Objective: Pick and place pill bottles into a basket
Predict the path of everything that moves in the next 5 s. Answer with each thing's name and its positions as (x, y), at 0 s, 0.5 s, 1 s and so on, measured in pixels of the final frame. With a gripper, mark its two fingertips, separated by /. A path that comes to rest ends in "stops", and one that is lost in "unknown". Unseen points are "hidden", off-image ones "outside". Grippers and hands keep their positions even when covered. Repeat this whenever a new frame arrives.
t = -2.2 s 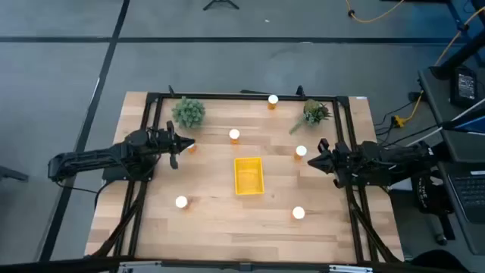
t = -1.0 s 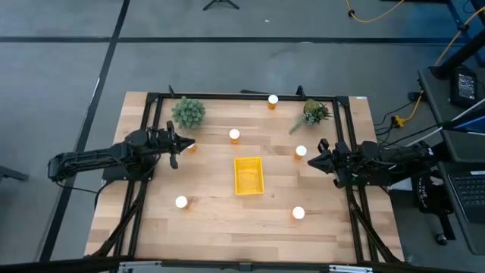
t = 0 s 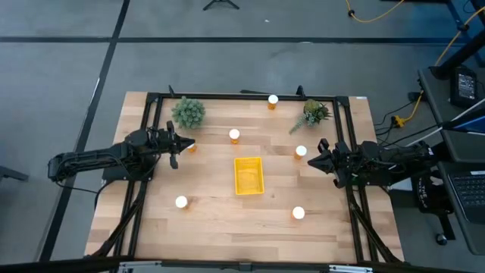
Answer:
robot's left gripper: (195, 141)/(195, 142) (195, 141)/(195, 142) (195, 141)/(195, 142) (195, 141)/(195, 142) (195, 141)/(195, 142) (195, 141)/(195, 142) (195, 141)/(195, 142) (195, 141)/(195, 142) (195, 142)/(195, 142) (196, 152)/(196, 152) (196, 143)/(196, 143)

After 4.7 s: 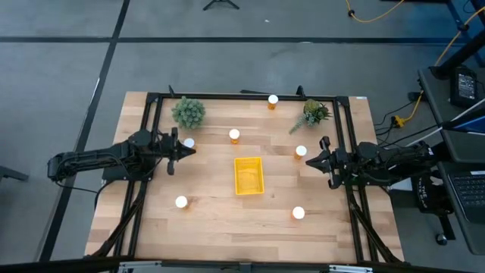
robot's left gripper: (196, 152)/(196, 152) (196, 144)/(196, 144) (198, 147)/(198, 147) (192, 159)/(192, 159) (189, 166)/(189, 166) (187, 166)/(188, 168) (185, 162)/(189, 172) (183, 150)/(189, 162) (183, 147)/(191, 156) (182, 144)/(191, 153) (185, 143)/(194, 151)
robot's right gripper: (307, 164)/(306, 163) (307, 153)/(307, 152) (306, 151)/(306, 150) stops

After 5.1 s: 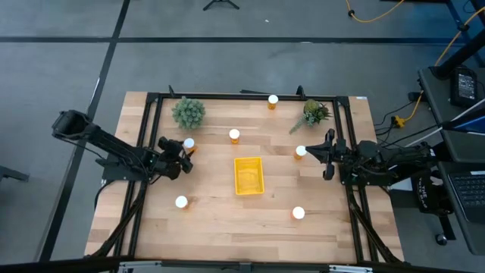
orange pill bottle with white cap: (190, 146) (190, 146) (190, 146) (191, 146) (192, 146) (201, 150) (206, 154) (214, 155) (227, 157) (237, 160) (241, 161)
robot's left gripper: (186, 143)/(194, 151) (187, 139)/(196, 148) (189, 141)/(197, 149) (190, 141)/(196, 148) (190, 141)/(196, 147) (202, 146)/(206, 153) (208, 150)/(211, 159) (215, 150)/(216, 160) (229, 152)/(231, 162) (240, 154)/(241, 165) (245, 157)/(245, 167)

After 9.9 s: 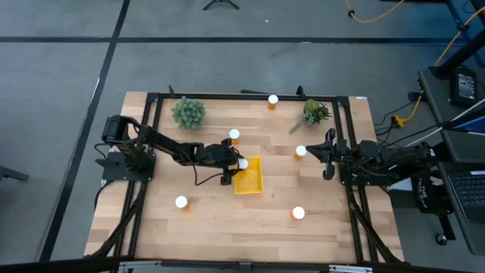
robot's left gripper: (244, 158)/(244, 169) (240, 157)/(240, 168) (224, 157)/(223, 168) (217, 169)/(217, 173) (215, 168)/(215, 168) (216, 156)/(216, 156) (215, 150)/(215, 150) stops
robot's right gripper: (306, 149)/(306, 148) (306, 149)/(306, 148) (306, 149)/(306, 148) (306, 150)/(306, 148) (303, 149)/(303, 149) (302, 149)/(302, 149) (309, 151)/(309, 151) (309, 153)/(310, 151) (305, 159)/(310, 149) stops

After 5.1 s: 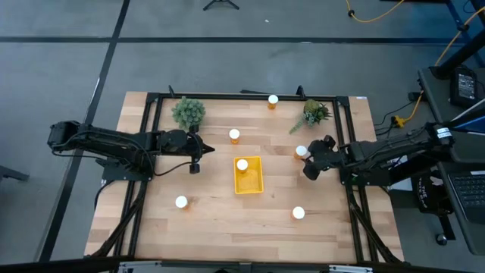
orange pill bottle with white cap: (300, 153) (300, 153) (299, 153) (299, 153) (299, 153) (299, 153) (299, 154) (296, 153) (290, 155) (285, 157) (277, 160)
robot's right gripper: (302, 160)/(309, 149) (299, 159)/(307, 148) (296, 161)/(304, 151) (294, 158)/(302, 149) (293, 157)/(300, 147) (293, 157)/(300, 147) (294, 156)/(300, 149) (291, 156)/(297, 148) (282, 156)/(287, 147) (279, 160)/(283, 149) (274, 165)/(276, 154)

